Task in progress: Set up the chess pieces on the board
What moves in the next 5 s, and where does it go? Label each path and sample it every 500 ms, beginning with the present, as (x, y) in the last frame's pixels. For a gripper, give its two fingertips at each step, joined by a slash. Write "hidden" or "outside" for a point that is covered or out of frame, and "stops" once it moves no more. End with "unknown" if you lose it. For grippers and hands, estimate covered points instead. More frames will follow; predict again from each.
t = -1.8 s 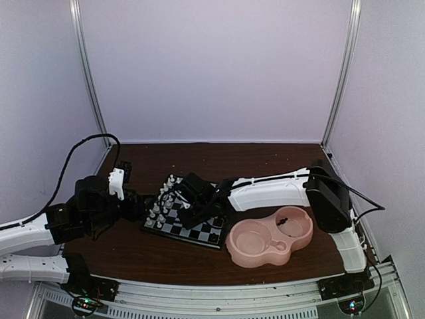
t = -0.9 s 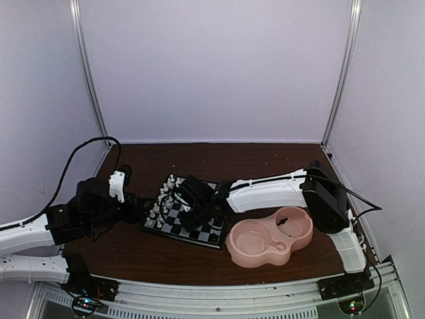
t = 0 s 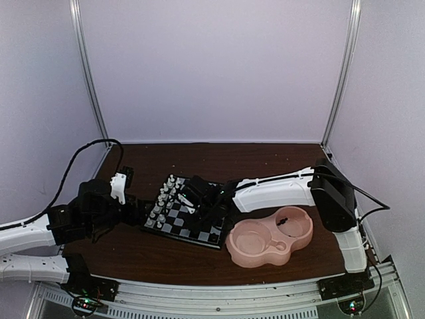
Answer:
black chess pawn: (193, 231) (193, 231) (193, 231) (193, 231) hidden hidden hidden hidden hidden (199, 229) (204, 228)
left gripper: (155, 202)/(151, 214) (154, 204)/(150, 216) (153, 205)/(149, 217) (163, 212)/(157, 223) (174, 218)/(169, 228) (185, 223)/(180, 231) (196, 228)/(191, 234) (199, 229)/(194, 233) (200, 228)/(196, 231) (201, 227)/(198, 229) (206, 226)/(203, 228)
right gripper: (191, 227)/(196, 231) (190, 222)/(198, 230) (190, 221)/(199, 229) (207, 209)/(214, 219) (225, 202)/(232, 213) (242, 198)/(250, 211) (259, 194)/(268, 209) (264, 193)/(272, 208) (264, 192)/(273, 208) (264, 192)/(273, 207) (269, 192)/(279, 209)

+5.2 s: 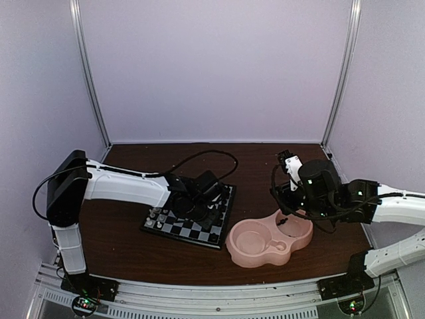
black chess pawn: (207, 228) (207, 228) (208, 227) (208, 227) hidden hidden hidden (209, 219) stops
left gripper: (209, 225)/(206, 228) (209, 225)/(206, 228) (210, 225)/(207, 227) (210, 225)/(207, 227) (211, 225)/(207, 228) (212, 226)/(208, 229) (211, 224)/(206, 228) (203, 219)/(197, 225) (196, 210)/(189, 218) (203, 198)/(196, 209) (213, 189)/(206, 200)
right gripper: (271, 191)/(282, 209) (272, 191)/(282, 209) (272, 191)/(282, 209) (272, 191)/(282, 209) (272, 191)/(282, 209) (272, 191)/(282, 209) (270, 191)/(281, 209) (269, 197)/(279, 213) (286, 208)/(293, 221) (290, 216)/(296, 227) (285, 218)/(290, 227)

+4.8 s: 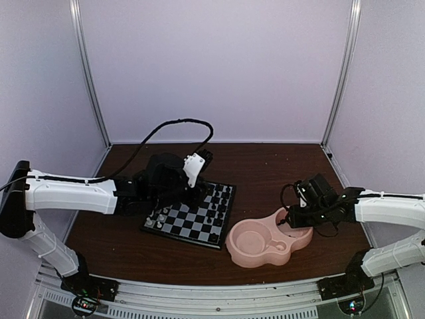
tall black chess piece: (282, 221) (282, 221) (284, 221) (284, 221) (285, 221) (288, 222) (292, 223) (293, 224) (292, 224) hidden hidden
left gripper: (210, 191)/(204, 202) (217, 186)/(210, 198) (220, 183)/(213, 195) (221, 181)/(214, 193) (221, 181)/(214, 193) (221, 181)/(214, 193) (221, 181)/(214, 193) (221, 181)/(214, 193) (221, 181)/(214, 193) (223, 180)/(216, 191) (220, 178)/(217, 184)
right gripper: (287, 217)/(292, 227) (283, 218)/(287, 227) (284, 218)/(288, 224) (285, 217)/(288, 222) (284, 220)/(288, 224) (286, 220)/(290, 223) (290, 219)/(294, 221) (290, 222)/(294, 225) (290, 223)/(294, 225) (291, 210)/(294, 213) (273, 203)/(275, 206)

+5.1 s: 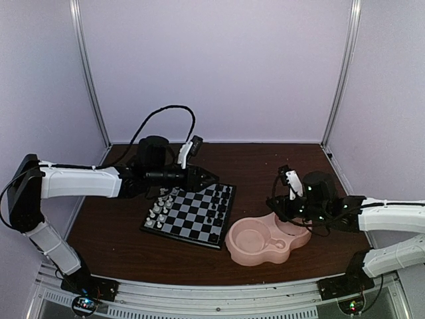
tall black chess piece: hidden (236, 213) (226, 211) (224, 211) (224, 211) (224, 211) (225, 213) (224, 212) (215, 209) (206, 206) (198, 216)
left gripper: (219, 177)/(217, 182) (220, 190)/(218, 194) (222, 201)/(219, 206) (223, 204)/(220, 209) (224, 206)/(221, 210) (224, 208)/(222, 211) (223, 208)/(221, 211) (222, 207)/(221, 210) (214, 205)/(212, 208) (205, 202)/(203, 205) (199, 213)/(197, 216)
right gripper: (268, 201)/(270, 205) (240, 210)/(242, 213) (228, 210)/(229, 213) (225, 210)/(227, 213) (225, 211)/(226, 214) (224, 212)/(226, 215) (227, 213)/(228, 217) (225, 213)/(227, 220) (227, 211)/(229, 219) (229, 209)/(232, 219) (247, 195)/(253, 208)

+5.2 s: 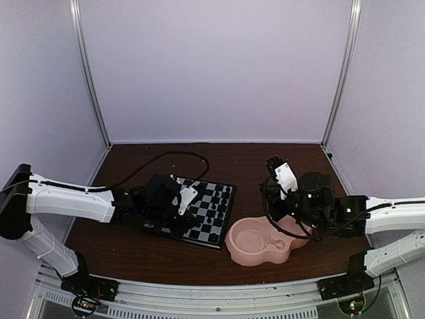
tall black chess piece: (197, 226) (199, 230) (201, 233) (201, 232) (201, 232) (201, 233) (192, 221) (165, 213) (158, 215) (151, 216) (150, 217)
left gripper: (198, 223)/(195, 226) (200, 227)/(197, 230) (202, 230)/(199, 233) (202, 229)/(199, 232) (202, 229)/(200, 232) (202, 229)/(199, 233) (191, 218)/(189, 221) (165, 210)/(163, 213) (158, 212)/(156, 215) (151, 214)/(149, 217) (150, 214)/(148, 217)
right gripper: (260, 187)/(266, 202) (267, 187)/(273, 203) (272, 187)/(278, 203) (272, 187)/(278, 203) (272, 187)/(278, 203) (269, 190)/(275, 206) (232, 207)/(237, 221) (194, 218)/(201, 231) (187, 220)/(196, 232) (180, 221)/(191, 233) (179, 221)/(190, 233)

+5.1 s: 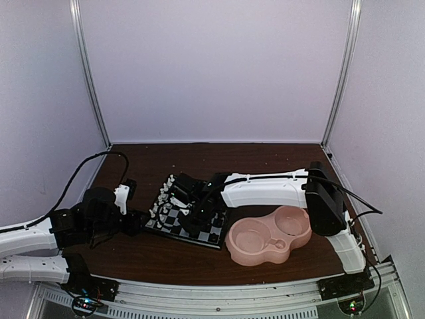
tall black chess piece: (150, 217) (151, 217) (154, 220) (164, 221) (175, 221) (183, 222) (187, 221) (190, 217) (193, 208) (195, 203) (195, 202)
left gripper: (150, 214)/(148, 217) (151, 215)/(149, 218) (153, 217)/(151, 221) (163, 218)/(161, 221) (173, 219)/(172, 222) (182, 220)/(180, 223) (186, 219)/(184, 222) (189, 215)/(187, 218) (191, 206)/(190, 209) (192, 199)/(192, 202) (193, 197)/(192, 200)
right gripper: (179, 221)/(190, 233) (179, 223)/(189, 235) (181, 223)/(190, 235) (182, 223)/(191, 235) (184, 223)/(192, 235) (185, 223)/(193, 235) (186, 223)/(194, 235) (189, 222)/(195, 234) (195, 216)/(194, 228) (197, 207)/(191, 218) (197, 202)/(189, 212)

